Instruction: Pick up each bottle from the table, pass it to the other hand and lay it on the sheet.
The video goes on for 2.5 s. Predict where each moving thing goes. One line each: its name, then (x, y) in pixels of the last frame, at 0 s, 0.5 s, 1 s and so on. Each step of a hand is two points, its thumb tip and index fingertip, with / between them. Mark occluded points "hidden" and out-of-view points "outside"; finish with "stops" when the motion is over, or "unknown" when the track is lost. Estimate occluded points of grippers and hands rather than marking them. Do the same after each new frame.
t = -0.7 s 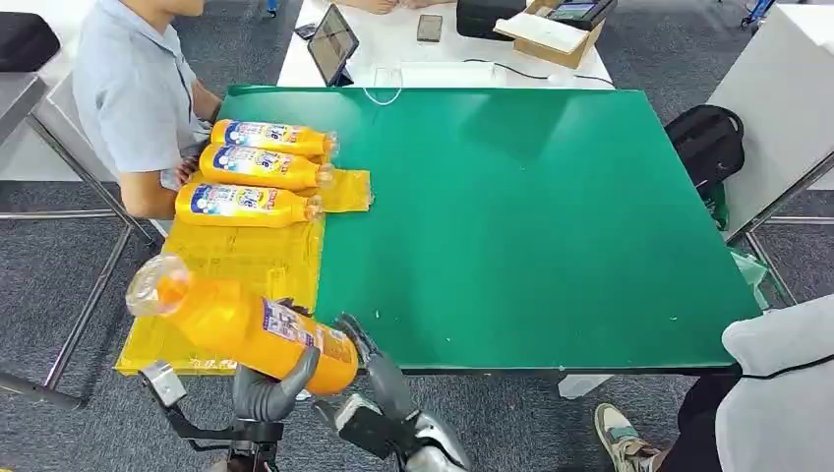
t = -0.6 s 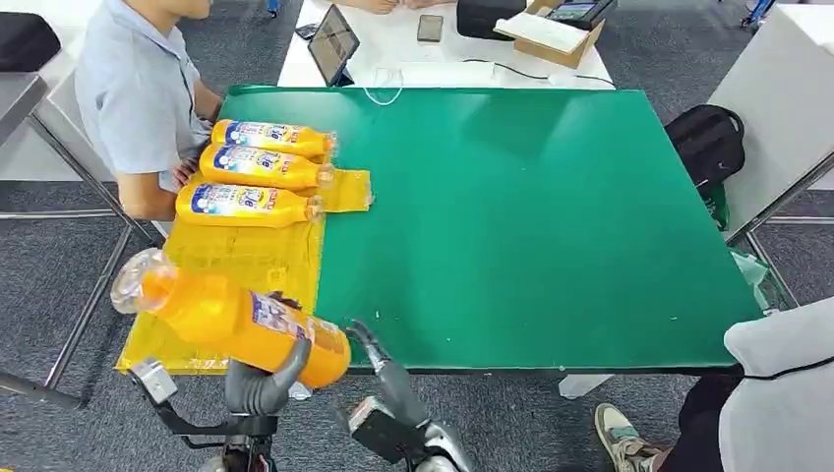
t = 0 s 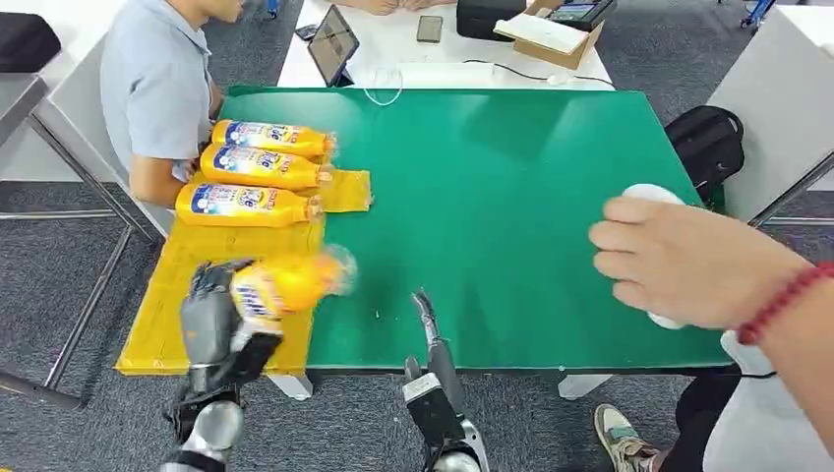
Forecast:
orange detergent bottle: (271, 289) (255, 282) (275, 276) stops
white handheld controller: (659, 256) (646, 250) (756, 172) hidden hidden hidden
left robot hand: (265, 310)/(248, 261) (265, 300)/(244, 258) (308, 303)/(288, 233) (316, 313)/(276, 246) (324, 324)/(265, 259) (331, 332)/(255, 270)
right robot hand: (410, 359)/(421, 291) (400, 348)/(407, 279) (396, 349)/(400, 280) (415, 338)/(452, 273) (433, 327)/(504, 265) (448, 318)/(546, 259)
human hand with red bracelet: (667, 202)/(607, 209) (657, 198)/(589, 214) (792, 111)/(687, 143) outside outside outside
hand of person in light blue shirt: (201, 158)/(190, 172) (202, 158)/(192, 172) (206, 164)/(193, 181) (253, 128)/(249, 143) (300, 93)/(305, 105) (338, 64)/(349, 74)

